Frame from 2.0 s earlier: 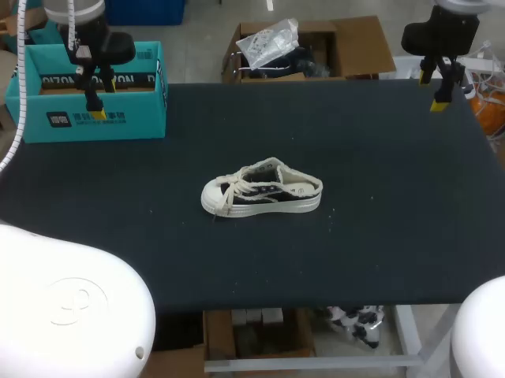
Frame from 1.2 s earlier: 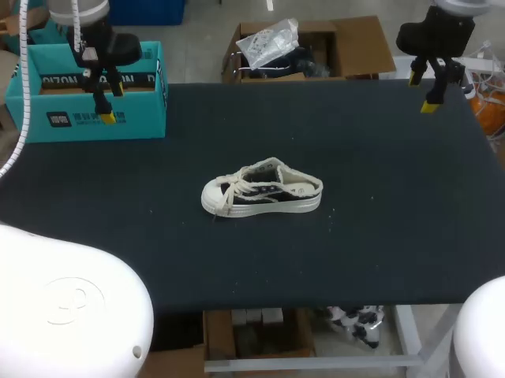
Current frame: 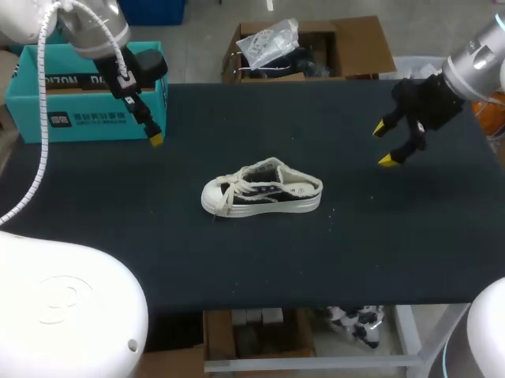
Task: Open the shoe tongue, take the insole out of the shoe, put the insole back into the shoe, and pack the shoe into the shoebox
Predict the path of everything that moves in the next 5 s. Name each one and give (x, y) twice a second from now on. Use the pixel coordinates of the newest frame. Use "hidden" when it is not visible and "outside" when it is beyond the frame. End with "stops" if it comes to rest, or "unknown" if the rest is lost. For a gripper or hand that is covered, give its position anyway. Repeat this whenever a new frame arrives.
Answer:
robot's left gripper: (150, 127) (187, 139) (217, 145) (229, 148) (236, 150) (241, 151) (254, 154) (270, 160) (274, 168) (272, 168) (247, 161)
robot's right gripper: (382, 146) (355, 170) (334, 183) (322, 187) (312, 192) (304, 193) stops

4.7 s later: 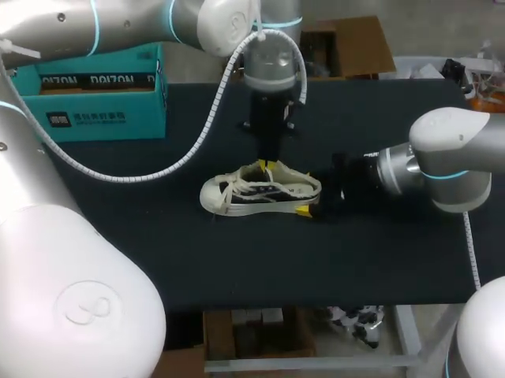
robot's left gripper: (267, 164) (231, 163) (211, 173) (219, 153) (240, 141) (248, 144) (265, 165) (266, 176) (268, 192) (269, 197) (265, 195)

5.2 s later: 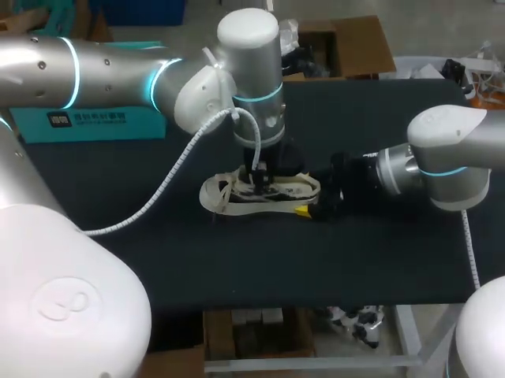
robot's left gripper: (268, 193) (272, 194) (274, 182) (267, 173) (270, 183) (268, 195) (269, 200) (270, 195) (270, 190) (271, 188) (270, 176)

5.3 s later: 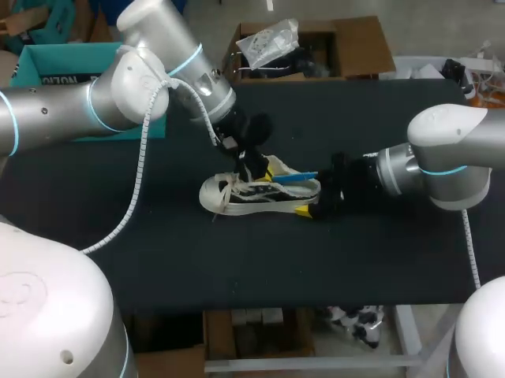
blue and white insole: (264, 185) (274, 180) (278, 179) (279, 180) (279, 179) (279, 179) (284, 173) (291, 160) (297, 138) (294, 110) (235, 110)
robot's left gripper: (268, 175) (278, 169) (295, 175) (299, 175) (297, 169) (299, 170) (300, 164) (300, 148) (296, 124) (290, 95) (232, 90)
robot's right gripper: (303, 195) (303, 195) (303, 195) (303, 195) (303, 195) (303, 195) (303, 195) (304, 194) (318, 188) (322, 166) (306, 148)

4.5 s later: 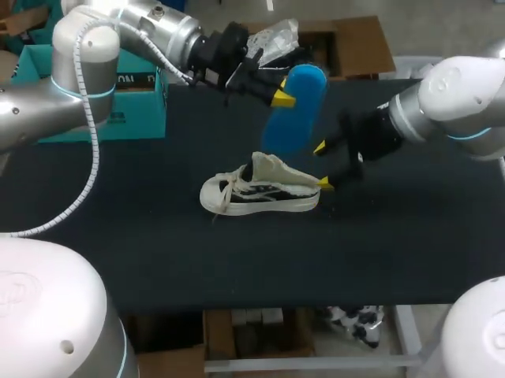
black and white canvas shoe: (260, 188) (260, 188) (260, 188) (260, 188) (260, 188) (260, 188) (265, 183) (269, 184) (268, 190) (266, 196) (266, 201)
blue and white insole: (294, 110) (235, 110) (199, 113) (168, 118) (148, 121) (143, 122) (164, 111) (193, 97) (202, 90) (203, 86) (209, 90)
robot's left gripper: (290, 95) (232, 90) (184, 103) (144, 103) (135, 107) (128, 108) (147, 102) (182, 78) (186, 66) (187, 67) (192, 74)
robot's right gripper: (322, 166) (306, 148) (293, 149) (280, 153) (275, 159) (273, 160) (274, 154) (282, 161) (275, 167) (279, 179) (284, 189)

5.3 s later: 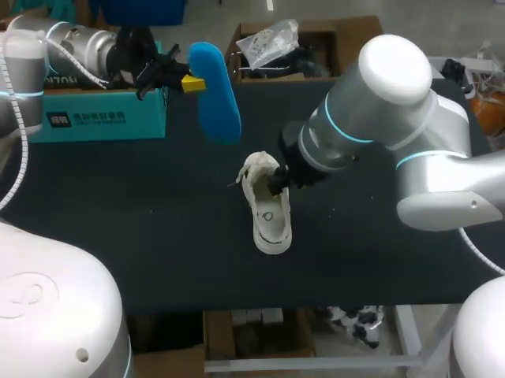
blue and white insole: (215, 93) (223, 97) (224, 131) (231, 144) (237, 155) stops
robot's left gripper: (201, 77) (207, 79) (210, 110) (220, 120) (223, 130) (223, 130) (223, 130) (223, 130) (223, 130) (223, 130) (226, 137)
robot's right gripper: (291, 187) (304, 184) (326, 183) (339, 184) (338, 184) (339, 185) (327, 179) (321, 182) (303, 183) (301, 184) (298, 193)

